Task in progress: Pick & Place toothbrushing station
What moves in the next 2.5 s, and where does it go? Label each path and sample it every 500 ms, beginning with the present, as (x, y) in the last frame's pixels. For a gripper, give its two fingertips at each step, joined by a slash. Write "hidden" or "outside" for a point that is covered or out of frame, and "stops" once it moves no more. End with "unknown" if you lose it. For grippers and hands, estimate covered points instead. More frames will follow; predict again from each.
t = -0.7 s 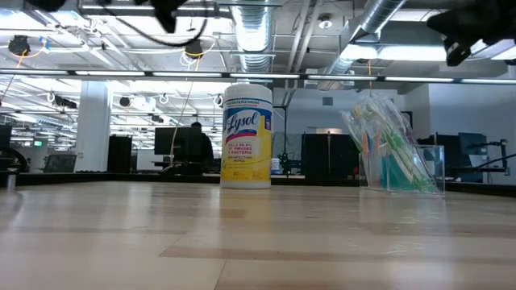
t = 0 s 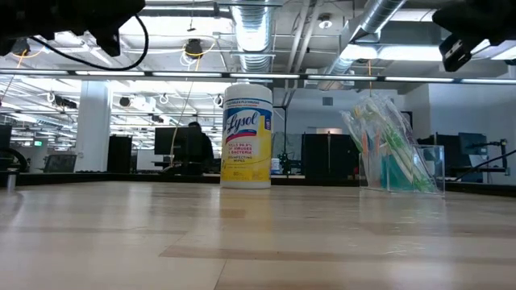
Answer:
robot's left gripper: (145, 1)/outside (144, 15)/(138, 6) (140, 34)/(135, 24) (140, 34)/(135, 25) (140, 33)/(135, 24) (139, 40)/(134, 30)

